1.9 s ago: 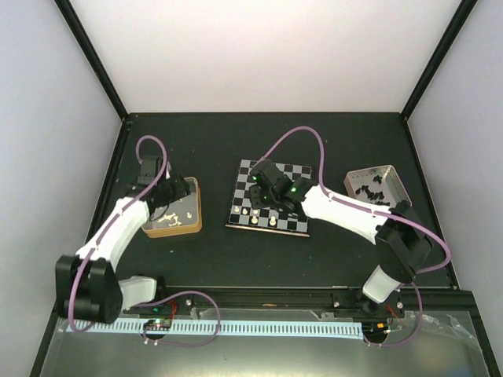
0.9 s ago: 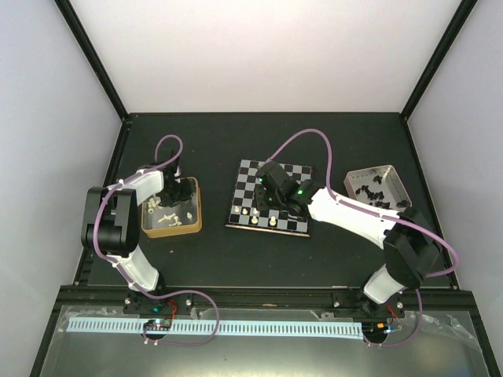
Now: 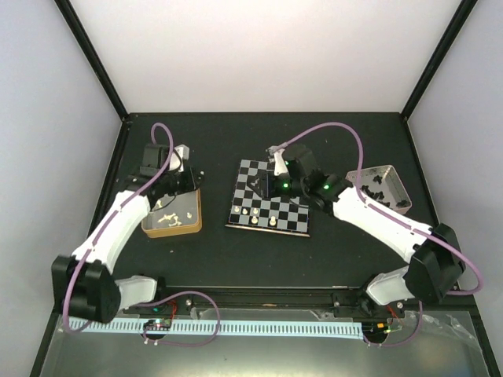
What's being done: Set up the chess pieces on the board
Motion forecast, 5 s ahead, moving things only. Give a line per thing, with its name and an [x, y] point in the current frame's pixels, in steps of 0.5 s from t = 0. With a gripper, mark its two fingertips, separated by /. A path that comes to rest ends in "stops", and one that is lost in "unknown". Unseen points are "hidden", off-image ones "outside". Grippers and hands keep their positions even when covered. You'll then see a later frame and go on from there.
white pawn: [202, 173] [234, 184] [240, 187] hidden hidden hidden hidden hidden [264, 211] stops
robot's left gripper: [201, 180]/[204, 179] [235, 188]/[236, 189] [240, 189]/[241, 190] [228, 183]/[238, 189] [199, 178]/[218, 181] [198, 178]/[218, 181] [199, 179]/[218, 182] [196, 180]/[216, 182] [172, 198]/[190, 191] [157, 204]/[168, 196] [156, 203]/[166, 197]
robot's right gripper: [248, 183]/[258, 183] [240, 179]/[248, 180] [240, 183]/[243, 184] [249, 181]/[250, 181] [263, 203]/[264, 203] [263, 208]/[265, 208] [262, 209]/[265, 208] [261, 204]/[267, 202] [267, 198]/[275, 196] [267, 200]/[272, 198] [263, 193]/[268, 192]

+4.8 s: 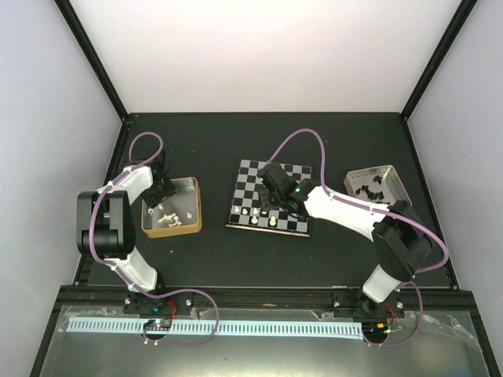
white rook: [160, 207] [164, 208] [169, 209] [171, 211] [172, 213] [173, 211] [173, 212] [174, 213] hidden [239, 191] hidden
robot's left gripper: [156, 203]/[167, 196] [157, 205]/[165, 200] [162, 208]/[174, 202] [164, 217]/[178, 209] [166, 216]/[176, 211] [169, 209]/[177, 206] [167, 212]/[179, 207] [171, 212]/[178, 209] [189, 197]/[196, 193] [231, 195]/[234, 188] [246, 191]/[249, 184]
robot's right gripper: [265, 196]/[270, 195] [262, 194]/[266, 193] [261, 193]/[265, 192] [261, 194]/[265, 193] [260, 194]/[264, 193] [256, 194]/[260, 193] [254, 195]/[258, 194] [255, 194]/[259, 194] [247, 191]/[253, 191] [248, 197]/[258, 195] [246, 190]/[253, 186]

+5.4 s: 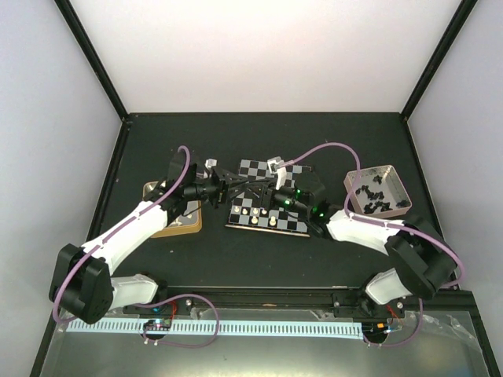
white rook: hidden hidden hidden [263, 188] [280, 204] [288, 218] [287, 222] [287, 222] [288, 223] [288, 222] [286, 215]
robot's left gripper: [245, 189]/[247, 181] [245, 190]/[247, 182] [244, 193]/[250, 177] [241, 181]/[252, 174] [239, 184]/[254, 182] [238, 186]/[254, 185] [237, 187]/[252, 186] [235, 188]/[251, 187] [234, 188]/[250, 187] stops
robot's right gripper: [242, 186]/[246, 184] [241, 187]/[243, 186] [242, 185]/[242, 185] [252, 185]/[252, 186] [282, 203]/[282, 204] [289, 220]/[289, 221] [288, 214]/[292, 223] [291, 203]/[299, 210] [283, 215]/[295, 219] [286, 220]/[293, 221] [286, 213]/[290, 214]

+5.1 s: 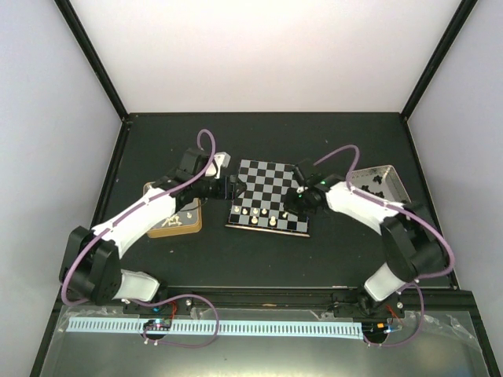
white rook: [285, 214] hidden hidden hidden hidden hidden hidden hidden hidden [234, 218] [234, 218]
robot's left gripper: [230, 187]/[246, 187] [255, 189]/[266, 195] [257, 188]/[263, 190] [252, 192]/[255, 193] [230, 218]/[233, 219] [235, 218]/[237, 219] [235, 215]/[237, 216] [234, 216]/[237, 217] [228, 217]/[239, 220] [214, 200]/[229, 201] [173, 208]/[187, 203]
robot's right gripper: [286, 209]/[289, 211] [266, 190]/[267, 193] [260, 186]/[261, 190] [258, 180]/[262, 194] [279, 170]/[291, 179] [287, 178]/[300, 187] [290, 180]/[303, 188] [290, 181]/[304, 189] [290, 180]/[304, 189] [291, 180]/[305, 188] [292, 185]/[306, 189]

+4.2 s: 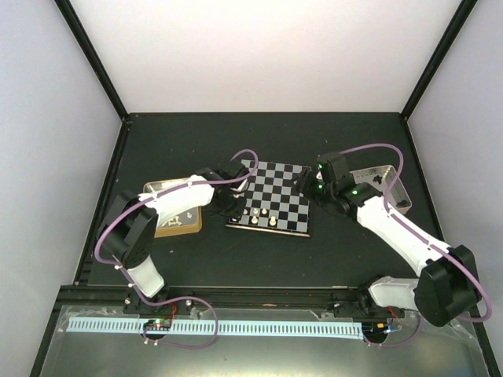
robot's left gripper: [227, 211]/[241, 215] [189, 198]/[203, 196] [179, 212]/[190, 209] [185, 213]/[190, 211] [187, 216]/[191, 214] [184, 208]/[186, 207] [222, 215]/[224, 215] [258, 205]/[259, 206] [276, 201]/[278, 202] [271, 211]/[274, 212] [273, 213]/[276, 215]
robot's right gripper: [291, 182]/[305, 190] [290, 180]/[304, 186] [300, 190]/[314, 191] [310, 185]/[322, 184] [310, 181]/[321, 181] [309, 179]/[321, 179] [306, 188]/[315, 191] [312, 189]/[322, 192] [318, 195]/[327, 198] stops

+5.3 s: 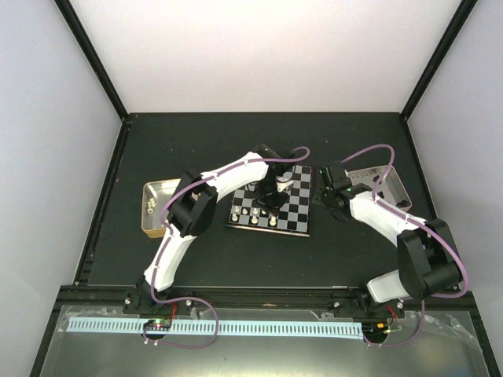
white chess piece: [151, 208] hidden [151, 208] [151, 208] [152, 208] hidden hidden hidden hidden hidden [268, 187]
robot's left gripper: [270, 214]/[277, 217] [266, 201]/[276, 205] [182, 193]/[197, 192] [149, 205]/[167, 199] [148, 210]/[164, 204] [154, 206]/[163, 203] [157, 208]/[161, 206] [176, 200]/[181, 198] [235, 197]/[239, 198] [266, 192]/[268, 194] [265, 188]/[271, 192]
robot's right gripper: [316, 196]/[326, 199] [315, 196]/[325, 199] [307, 193]/[317, 197] [304, 189]/[314, 193] [303, 188]/[313, 192] [303, 188]/[312, 191] [303, 188]/[312, 191] [285, 185]/[293, 187] [258, 178]/[268, 182] [257, 182]/[262, 188] [262, 180]/[262, 181]

